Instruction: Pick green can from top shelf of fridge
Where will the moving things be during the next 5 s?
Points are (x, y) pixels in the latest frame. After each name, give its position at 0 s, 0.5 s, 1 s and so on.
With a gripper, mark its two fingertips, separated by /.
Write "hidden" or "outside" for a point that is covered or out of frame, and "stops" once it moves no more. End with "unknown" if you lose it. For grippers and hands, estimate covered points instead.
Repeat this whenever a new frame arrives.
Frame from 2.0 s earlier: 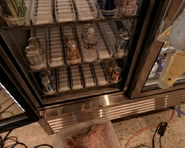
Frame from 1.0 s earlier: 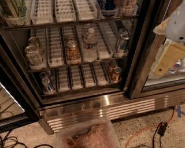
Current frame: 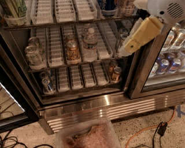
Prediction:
yellow-fingered robot gripper: (122, 53)/(135, 3) (108, 48)/(120, 1) (89, 42)/(102, 0) (74, 38)/(88, 0) (64, 38)/(78, 0) (60, 37)/(73, 0) (51, 36)/(64, 0) (43, 33)/(56, 0) (37, 30)/(51, 0) (33, 31)/(46, 0) (27, 33)/(40, 0)

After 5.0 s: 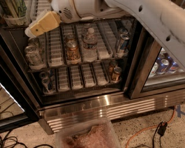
yellow-fingered robot gripper: (27, 33)/(40, 0) (26, 35)/(39, 0) (22, 33)/(35, 0) (18, 32)/(31, 0) (14, 32)/(28, 0) (11, 33)/(26, 0) (12, 34)/(27, 0) (12, 32)/(26, 1) (9, 29)/(23, 0) (7, 23)/(19, 0) (5, 21)/(17, 0)

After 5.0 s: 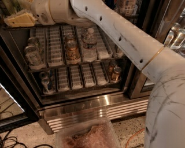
tall green can: (13, 8) (13, 8) (12, 8) (11, 8) (10, 8) (10, 8) (10, 8) (10, 7) (8, 4) (5, 1) (3, 1)
yellow-fingered robot gripper: (5, 21)/(17, 0) (5, 20)/(15, 0) (3, 17)/(12, 0) (2, 16)/(9, 0) (1, 14)/(8, 0) (1, 12)/(8, 0) (2, 11)/(8, 0) (1, 10)/(7, 0) (0, 5)/(5, 0) (0, 0)/(3, 0) (0, 0)/(0, 0)

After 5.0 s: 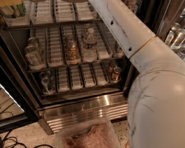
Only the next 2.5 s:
tall green can: (3, 1) (3, 13) (6, 21) (9, 26) (15, 28) (24, 32)
yellow-fingered robot gripper: (0, 0)/(0, 0) (0, 19)/(2, 4) (1, 28)/(7, 12) (3, 33)/(11, 16) (10, 36)/(17, 20) (20, 40)/(27, 23)

